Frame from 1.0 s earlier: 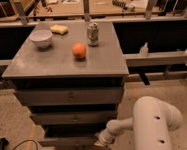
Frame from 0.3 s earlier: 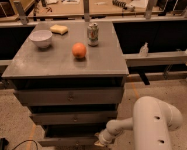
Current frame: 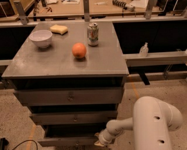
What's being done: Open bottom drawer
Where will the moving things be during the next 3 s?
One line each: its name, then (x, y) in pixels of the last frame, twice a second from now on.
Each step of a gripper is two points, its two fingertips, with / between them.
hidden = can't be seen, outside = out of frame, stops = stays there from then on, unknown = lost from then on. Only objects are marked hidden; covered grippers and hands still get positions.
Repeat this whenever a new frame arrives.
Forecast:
white robot gripper: (95, 135)/(94, 144) (95, 135)/(94, 144) (95, 135)/(94, 144) (95, 135)/(94, 145) (95, 134)/(94, 146) (96, 133)/(96, 148) (98, 131)/(97, 149)

